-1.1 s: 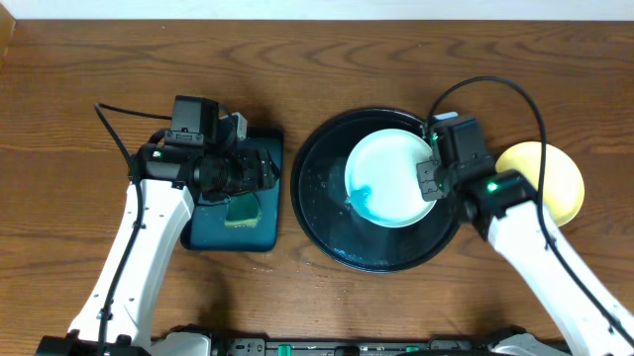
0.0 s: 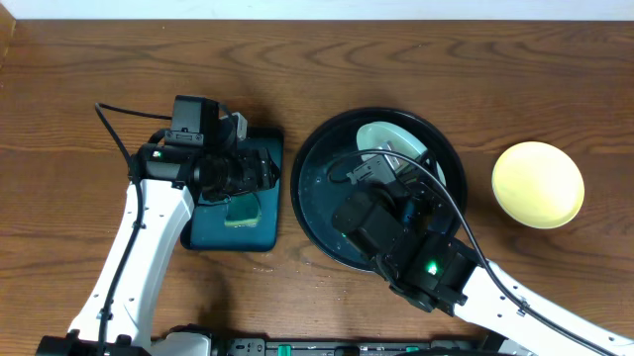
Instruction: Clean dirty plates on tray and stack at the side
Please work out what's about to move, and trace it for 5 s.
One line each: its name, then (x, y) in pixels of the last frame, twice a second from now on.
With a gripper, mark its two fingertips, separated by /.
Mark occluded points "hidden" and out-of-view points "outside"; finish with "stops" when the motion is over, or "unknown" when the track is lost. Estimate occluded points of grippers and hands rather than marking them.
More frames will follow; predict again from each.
pale green plate: (401, 165) (402, 164) (414, 169) (482, 170) (536, 176) (541, 184) stops
robot's left gripper: (252, 166)/(287, 160) (252, 166)/(287, 160) (252, 166)/(287, 160) (252, 166)/(287, 160) (252, 166)/(287, 160) (252, 166)/(287, 160) (252, 166)/(287, 160) (252, 166)/(287, 160) (252, 166)/(287, 160) (248, 164)/(284, 159) (186, 157)/(235, 163)
robot's right gripper: (430, 153)/(430, 153) (431, 153)/(431, 153) (443, 148)/(443, 148) (530, 167)/(530, 167) (561, 174)/(583, 196) (456, 173)/(498, 172) (448, 210)/(498, 190) (440, 219)/(491, 200) (439, 213)/(490, 198) stops

